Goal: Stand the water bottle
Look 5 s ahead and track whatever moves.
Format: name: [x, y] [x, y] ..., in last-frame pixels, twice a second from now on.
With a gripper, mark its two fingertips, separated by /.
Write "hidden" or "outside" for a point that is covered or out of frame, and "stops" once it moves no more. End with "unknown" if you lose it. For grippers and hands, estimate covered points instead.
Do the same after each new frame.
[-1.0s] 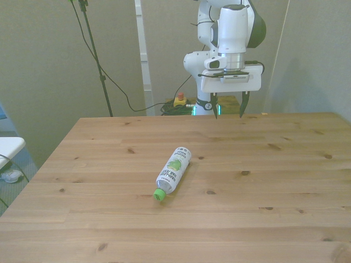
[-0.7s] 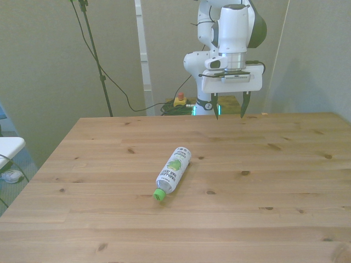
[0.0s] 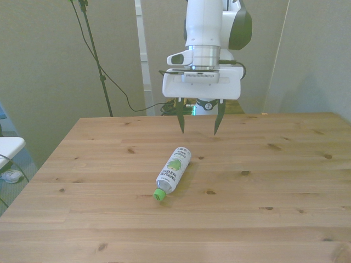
white water bottle with green cap: [173, 172] [173, 172] [173, 172] [173, 172] [173, 172] [173, 172] [176, 173] [197, 171] [231, 160] [253, 159] [254, 177]
robot gripper: [183, 134]/[214, 135] [156, 168]/[188, 172] [149, 185]/[179, 192] [145, 194]/[174, 202] [146, 198]/[175, 207] [154, 200]/[174, 206] [158, 201]/[171, 205] [184, 186]/[199, 187] [226, 159]/[245, 160] [255, 146]/[276, 148] [256, 160]/[277, 162]

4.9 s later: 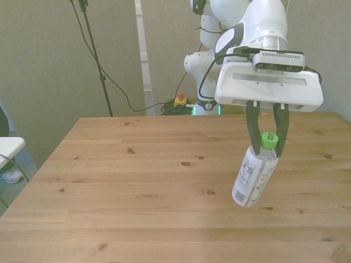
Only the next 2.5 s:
white water bottle with green cap: [254, 173] [253, 197] [248, 197] [241, 193] [238, 191] [237, 191]
robot gripper: [257, 155]/[278, 157] [253, 181]/[273, 183] [247, 181]/[266, 183] [238, 177]/[257, 177] [231, 166]/[265, 167] [238, 120]/[279, 122]

